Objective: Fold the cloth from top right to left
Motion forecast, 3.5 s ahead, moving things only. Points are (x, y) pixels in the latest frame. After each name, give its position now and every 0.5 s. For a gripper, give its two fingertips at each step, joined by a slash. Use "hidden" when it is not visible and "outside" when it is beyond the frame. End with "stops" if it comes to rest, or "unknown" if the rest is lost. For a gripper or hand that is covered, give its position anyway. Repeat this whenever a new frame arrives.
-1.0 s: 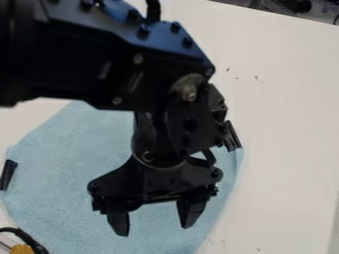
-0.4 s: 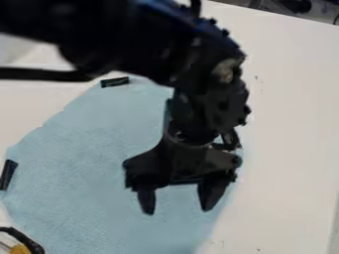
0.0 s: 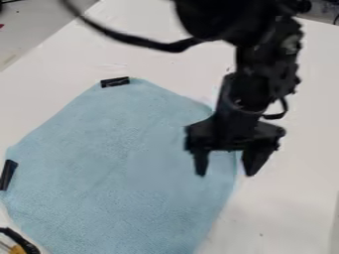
light blue cloth: (121, 170) (121, 170) (121, 170) (121, 170) (122, 169) (112, 166) (95, 170) (87, 172)
black robot gripper: (201, 176)/(249, 175) (217, 141)/(260, 141) (220, 141)/(258, 138) (227, 146)/(244, 145) (228, 147)/(234, 146) (193, 113)/(199, 112) (125, 109)/(132, 107) (82, 114)/(97, 109)

